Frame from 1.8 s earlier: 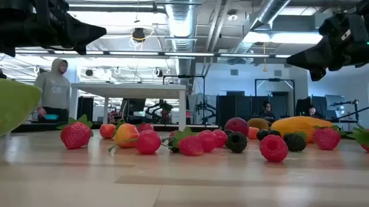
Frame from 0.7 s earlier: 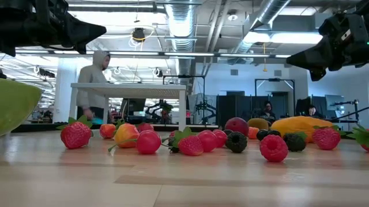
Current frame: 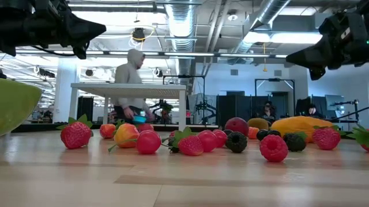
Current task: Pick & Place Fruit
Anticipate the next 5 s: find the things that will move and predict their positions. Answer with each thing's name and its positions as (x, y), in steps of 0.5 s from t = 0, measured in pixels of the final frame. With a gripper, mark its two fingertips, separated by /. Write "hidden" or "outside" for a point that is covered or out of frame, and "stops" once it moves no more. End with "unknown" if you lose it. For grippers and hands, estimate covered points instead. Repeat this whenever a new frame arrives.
green colander: (7, 107) (7, 107) (7, 107) (7, 107) (7, 107) (7, 107) (7, 107) (7, 107) (10, 104) (58, 77) (105, 50)
robot's left gripper: (106, 30)/(106, 30) (106, 29)/(106, 29) (106, 25)/(106, 25) (117, 49)/(111, 39) (108, 53)/(94, 40) (62, 68)/(41, 58) (52, 94)/(30, 88) (40, 106)/(19, 102) (32, 101)/(31, 101) (81, 66)/(80, 65) (131, 20)/(131, 19)
robot's right gripper: (286, 56)/(286, 56) (286, 28)/(286, 28) (271, 51)/(271, 52) (247, 45)/(247, 45) (236, 77)/(236, 77) stops

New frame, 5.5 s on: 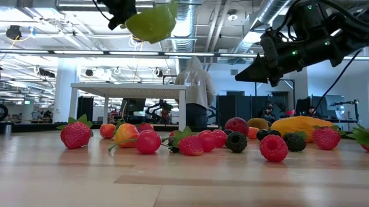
green colander: (152, 24) (141, 46) (129, 68) (125, 73) (122, 73) stops
robot's left gripper: (142, 31)/(142, 31) (129, 57)/(129, 57) (117, 72)/(117, 72) (104, 71)/(104, 71) (103, 75)/(104, 75) (101, 75)/(106, 74) (102, 55)/(108, 52) (112, 9)/outside outside (110, 7)/outside (103, 66)/(92, 62)

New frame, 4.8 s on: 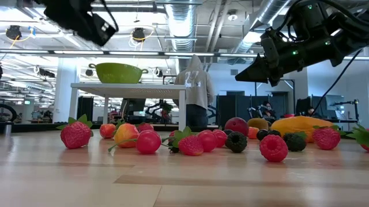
small red-orange fruit: (108, 131) (108, 131) (108, 131) (108, 131) (108, 131) (108, 131) (110, 122) (122, 72) (128, 13) hidden hidden
robot's left gripper: (99, 44)/(90, 39) (118, 100)/(105, 101) (116, 114)/(101, 117) (116, 117)/(103, 120) (114, 136)/(100, 141) (114, 133)/(105, 137) (113, 134)/(106, 136) (133, 63)/(130, 61) (128, 15)/(131, 14) (124, 43)/(128, 44) (125, 56)/(130, 59)

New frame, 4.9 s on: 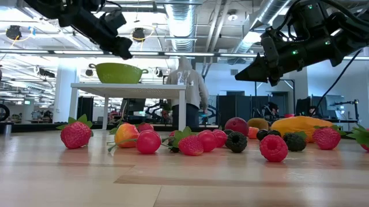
red strawberry: (76, 134) (76, 134) (76, 134) (76, 134) (76, 134) (76, 134) (76, 134) (76, 134) (76, 134) (96, 133) (97, 134)
robot's left gripper: (126, 55)/(130, 58) (123, 60)/(127, 62) (122, 59)/(128, 63) (126, 42)/(132, 44) (140, 10)/(137, 4) (123, 38)/(103, 33) (117, 81)/(93, 80) (94, 101)/(66, 102) (103, 116)/(70, 123) (109, 125)/(72, 134) (117, 136)/(85, 147)

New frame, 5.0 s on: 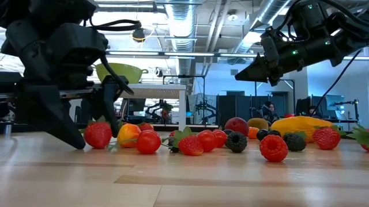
red strawberry: (97, 134) (89, 135) (89, 135) (108, 107) (167, 20) hidden hidden hidden hidden hidden hidden
robot's left gripper: (117, 136)/(85, 147) (107, 137)/(79, 144) (105, 138)/(82, 143) (122, 116)/(101, 120) outside outside (120, 17)/(126, 18) (118, 40)/(125, 42) (121, 52)/(127, 53) (120, 55)/(126, 57) (119, 56)/(127, 58)

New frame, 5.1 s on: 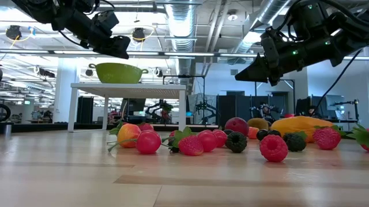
red strawberry: (122, 130) (122, 130) (122, 130) (122, 130) (122, 130) (122, 130) (122, 131) (122, 131) (122, 131) (123, 129) (135, 82)
robot's left gripper: (118, 56)/(127, 58) (129, 47)/(138, 46) (139, 41)/(134, 34) (133, 89)/(126, 91) (130, 108)/(125, 110) (127, 126)/(122, 129) (129, 134)/(125, 138) (129, 134)/(126, 137) (129, 134)/(126, 137) (129, 134)/(126, 137) (145, 57)/(144, 54)

